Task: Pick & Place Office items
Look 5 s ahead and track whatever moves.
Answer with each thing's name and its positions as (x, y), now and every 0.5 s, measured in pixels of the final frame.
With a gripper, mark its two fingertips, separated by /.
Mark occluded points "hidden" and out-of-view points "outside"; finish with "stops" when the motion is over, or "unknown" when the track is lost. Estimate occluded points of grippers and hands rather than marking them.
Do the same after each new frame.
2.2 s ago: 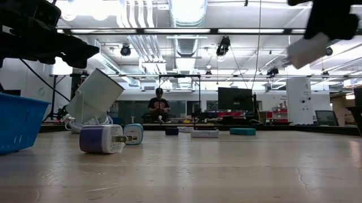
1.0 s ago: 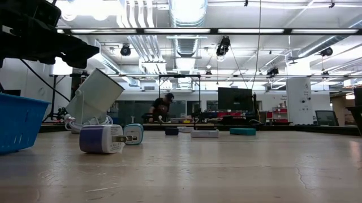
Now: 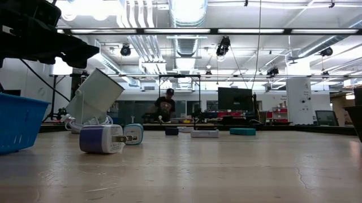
robot's right gripper: outside outside outside outside outside outside outside outside (272, 3)/(281, 9) (229, 2)/(238, 5) outside/(189, 2)

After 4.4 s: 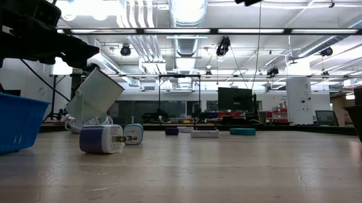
robot's right gripper: (237, 3)/(246, 5) outside/(199, 4) (180, 26)/(180, 33) (183, 69)/(176, 69) (165, 101)/(162, 97) (146, 115)/(144, 114) (137, 119)/(136, 119) (132, 116)/(134, 116) (131, 117)/(135, 116) (122, 138)/(128, 134) (123, 142)/(128, 137)

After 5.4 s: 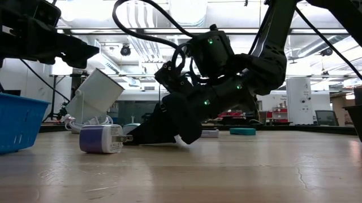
teal and white wall charger: (133, 134) (133, 134) (143, 110) (165, 69) (211, 38) (272, 35) (337, 39) hidden hidden hidden hidden
robot's right gripper: (123, 142)/(128, 138) (123, 140)/(128, 136) (127, 122)/(131, 120) (156, 72)/(158, 75) (202, 37)/(200, 48) (263, 34)/(262, 51) (337, 38)/(346, 56) outside outside outside outside

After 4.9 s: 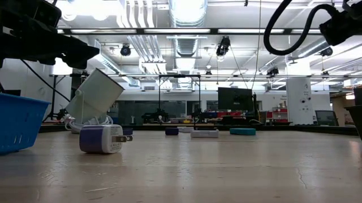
robot's right gripper: outside outside outside (265, 27)/(271, 26) (224, 25)/(228, 25) (179, 42)/(178, 47) (149, 84)/(145, 81) (130, 90)/(130, 92) (119, 104)/(122, 104) (105, 116)/(111, 114) (96, 137)/(105, 131)

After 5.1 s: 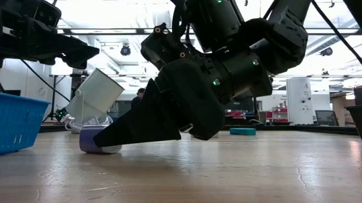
purple and white wall charger: (102, 139) (102, 139) (102, 139) (102, 137) (101, 134) (101, 130) (141, 112) (209, 84) (276, 57) hidden hidden
robot's right gripper: (96, 140)/(105, 134) (94, 138)/(103, 133) (95, 137)/(102, 133) (96, 136)/(101, 133) (97, 135)/(100, 133) (98, 135)/(102, 132) (120, 100)/(121, 100) (176, 57)/(174, 62) (256, 36)/(253, 47) outside outside

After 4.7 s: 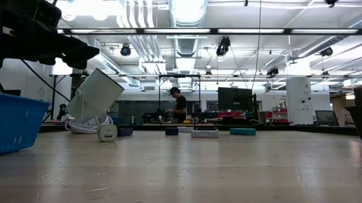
robot's right gripper: outside outside outside outside outside outside outside/(280, 12) (230, 14)/(238, 21) (188, 35)/(190, 44) (147, 79)/(153, 82) (119, 111)/(128, 111)

